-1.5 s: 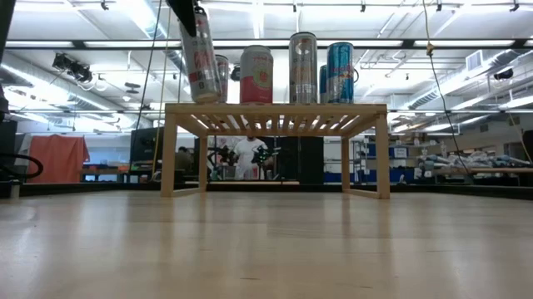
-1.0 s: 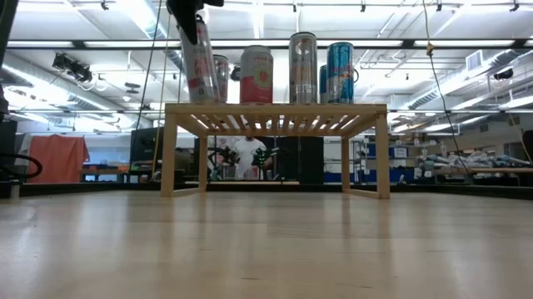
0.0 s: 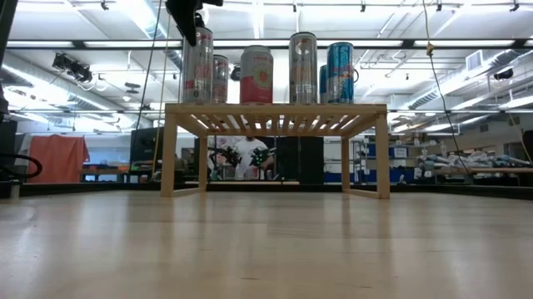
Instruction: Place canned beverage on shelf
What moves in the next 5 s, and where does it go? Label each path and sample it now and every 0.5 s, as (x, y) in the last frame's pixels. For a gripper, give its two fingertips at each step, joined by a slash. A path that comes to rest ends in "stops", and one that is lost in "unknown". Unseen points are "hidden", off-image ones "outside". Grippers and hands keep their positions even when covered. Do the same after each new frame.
robot's left gripper: (199, 52)/(196, 42) (207, 24)/(207, 13) outside outside stops
robot's right gripper: outside outside outside outside outside (204, 4)/(212, 19) (200, 15)/(208, 28) (197, 20)/(206, 34) (197, 29)/(206, 42) (198, 31)/(206, 41) (198, 34)/(210, 42)

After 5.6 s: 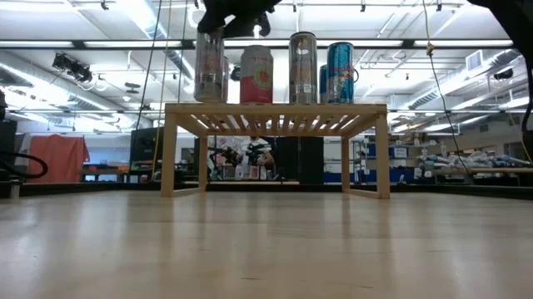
robot's left gripper: outside outside outside outside outside outside outside outside outside (131, 13)/outside (146, 58)/(128, 37)
robot's right gripper: (205, 26)/(221, 33) (202, 27)/(219, 35) (200, 31)/(216, 40) (201, 34)/(218, 43) (201, 36)/(221, 46) (213, 7)/(233, 20) outside outside outside outside/(394, 3) (432, 12)/(403, 42)

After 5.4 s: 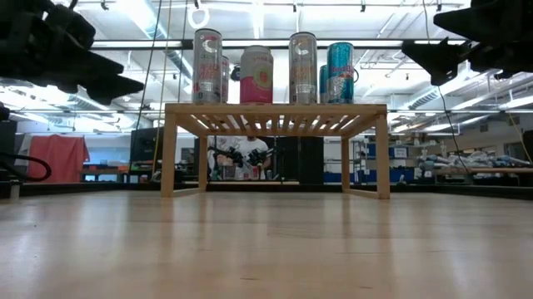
robot's left gripper: (148, 82)/(131, 64) (152, 90)/(139, 74) (152, 93)/(142, 69) stops
robot's right gripper: (432, 21)/(402, 49) (432, 22)/(402, 50) (432, 22)/(402, 50) outside/(409, 30) outside/(419, 12) outside outside/(426, 15) (452, 40)/(419, 63) stops

